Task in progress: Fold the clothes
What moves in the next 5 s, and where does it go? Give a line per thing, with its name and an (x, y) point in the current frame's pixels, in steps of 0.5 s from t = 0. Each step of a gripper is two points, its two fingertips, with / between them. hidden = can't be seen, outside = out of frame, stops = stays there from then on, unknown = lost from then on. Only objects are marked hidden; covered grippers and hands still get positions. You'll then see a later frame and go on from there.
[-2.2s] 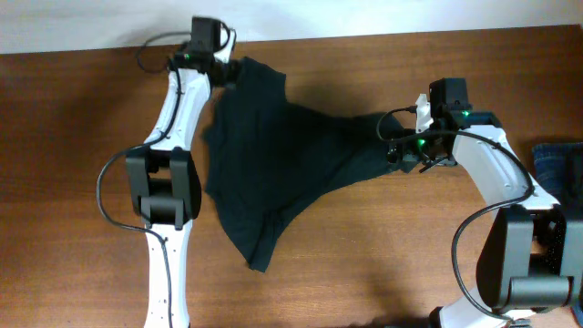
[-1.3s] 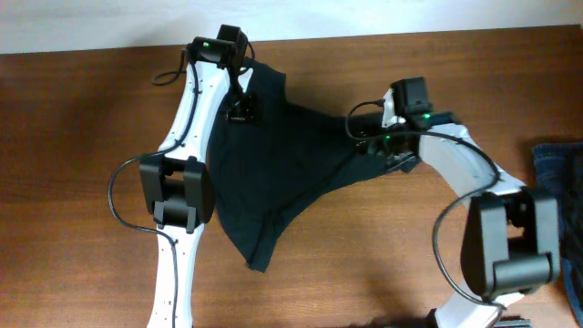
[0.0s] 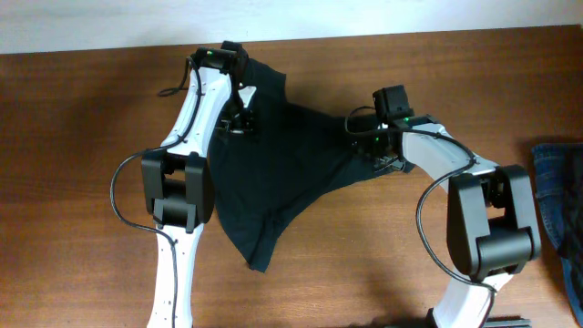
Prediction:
dark T-shirt: (282, 157) (282, 157) (283, 157) (286, 158) (289, 160) (290, 163) (291, 164) (290, 164) (290, 164) (290, 166) (239, 68)
robot's left gripper: (232, 139)/(257, 140) (244, 142)/(244, 142) (244, 142)/(244, 142) (243, 142)/(243, 142) (241, 142)/(241, 142) (240, 142)/(240, 142) (221, 129)/(236, 129) (198, 120)/(234, 120) (221, 132)/(239, 133) (229, 127)/(230, 127) outside
robot's right gripper: (357, 146)/(385, 157) (360, 145)/(380, 153) (372, 154)/(373, 154) (392, 170)/(392, 170) (406, 189)/(407, 189) (407, 196)/(419, 199) (404, 197)/(421, 200) (395, 171)/(441, 177) (404, 169)/(450, 178) (417, 166)/(462, 179) (431, 168)/(475, 184)

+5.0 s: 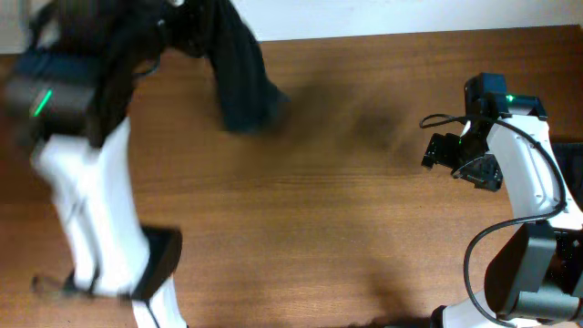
dark T-shirt: (239, 68) (253, 101) (268, 114) (296, 100) (407, 100) (348, 118) (290, 135) (323, 127) (393, 109) (371, 114) (355, 119)
robot's left gripper: outside (170, 0)/(171, 1) (229, 6)/(231, 6) outside outside (249, 46)/(253, 47) (230, 73)/(231, 74) (381, 18)/(381, 18) (420, 1)/(421, 1) (393, 10)/(394, 11) (387, 20)/(388, 20)
robot's right gripper: (431, 168)/(475, 184) (430, 169)/(475, 185) (431, 168)/(475, 185) (447, 170)/(489, 192) (456, 172)/(496, 198) (454, 172)/(494, 198) (428, 169)/(468, 187) (447, 170)/(486, 193) (448, 171)/(487, 194) (461, 169)/(499, 195) (452, 158)/(467, 168)

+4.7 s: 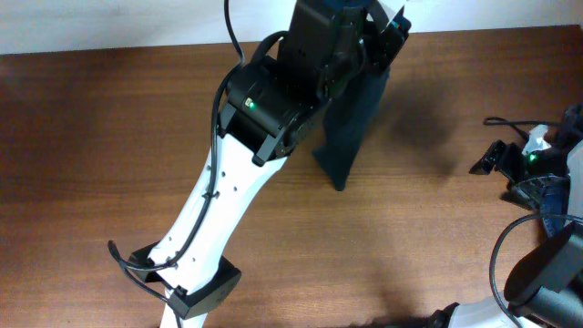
dark T-shirt: (355, 114) (355, 123) (352, 146) (339, 142) (330, 140) (330, 145) (332, 143) (341, 132) (348, 125) (368, 158) (368, 181)
robot's left gripper: (393, 8)/(394, 9) (383, 30)/(384, 31) (368, 56)/(369, 57) (351, 57)/(351, 58) (350, 78)/(351, 79) (350, 79)/(351, 80) (350, 79)/(351, 80) (335, 66)/(335, 67) (302, 32)/(320, 57) (272, 52)/(304, 75) (319, 70)/(344, 104)
robot's right gripper: (470, 170)/(499, 194) (444, 146)/(458, 149) (403, 131)/(416, 112) (384, 149)/(394, 118) (371, 150)/(375, 111) (361, 154)/(360, 115) (352, 137)/(352, 137) (384, 114)/(385, 114) (406, 114)/(406, 114) (408, 115)/(408, 115) (379, 145)/(379, 145)

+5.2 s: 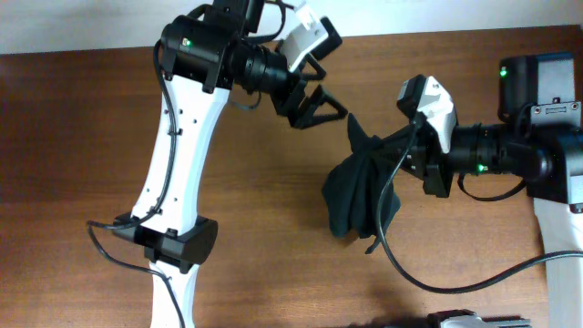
dark T-shirt: (363, 187) (362, 187) (360, 187) (360, 187) (360, 187) (351, 159) (361, 130) (387, 111) (384, 112) (380, 110) (384, 115)
robot's left gripper: (328, 85)/(345, 121) (341, 97)/(347, 133) (361, 103)/(362, 139) (353, 89)/(353, 89) (326, 71)/(331, 90) (305, 88)/(327, 120) (285, 99)/(318, 119) (299, 105)/(331, 117) (328, 129)/(355, 145) (322, 128)/(329, 131) (314, 121)/(335, 132)
robot's right gripper: (372, 151)/(372, 151) (369, 154)/(369, 153) (369, 154)/(369, 154) (369, 154)/(369, 154) (369, 154)/(369, 154) (367, 119)/(367, 119) (387, 45)/(387, 45) (402, 35)/(402, 35) (402, 36)/(402, 35) (415, 38)/(415, 37) (426, 41)/(426, 40)

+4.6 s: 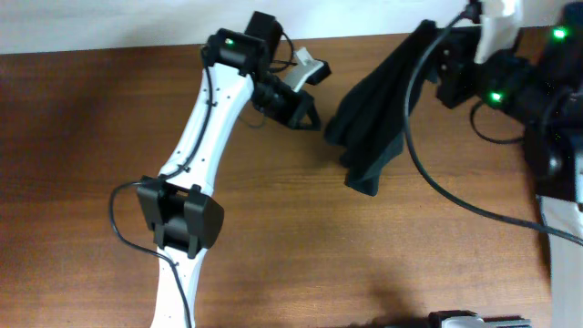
dark T-shirt: (379, 109) (385, 116) (390, 110) (394, 109) (389, 110) (370, 110) (358, 108) (352, 103) (332, 131) (334, 109) (343, 73)
robot's left gripper: (318, 126)/(320, 127) (320, 123)/(341, 135) (338, 133)/(351, 140) (351, 137)/(359, 142) (366, 145)/(366, 145) (293, 104)/(294, 104) (267, 65)/(267, 65) (248, 54)/(248, 55) (227, 63)/(228, 63) (217, 32)/(218, 33) outside
robot's right gripper: (426, 37)/(426, 37) (425, 40)/(426, 40) (427, 36)/(427, 36) (426, 36)/(427, 36) (426, 38)/(426, 38) (448, 58)/(448, 58) (446, 79)/(446, 79) (449, 68)/(449, 68) (431, 111)/(431, 111) (430, 89)/(430, 89) outside

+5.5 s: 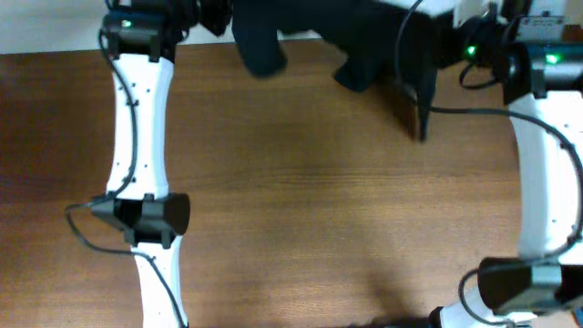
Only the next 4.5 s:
dark T-shirt: (351, 36) (332, 100) (339, 121) (328, 131) (332, 135) stops
robot's left gripper: (237, 2)/(237, 2) (229, 69)/(229, 69) (219, 99)/(220, 100) (214, 117)/(220, 119) (205, 94)/(224, 101) (273, 92)/(273, 92) (325, 104)/(325, 104) (334, 132)/(334, 132) (324, 156)/(324, 156) (328, 149)/(328, 149)
robot's right gripper: (422, 32)/(423, 32) (396, 108)/(396, 108) (365, 159)/(366, 159) (356, 192)/(371, 187) (352, 146)/(379, 137) (402, 130)/(402, 130) (401, 143)/(402, 143) (409, 142)/(409, 142) (415, 153)/(415, 153) (419, 158)/(420, 158)

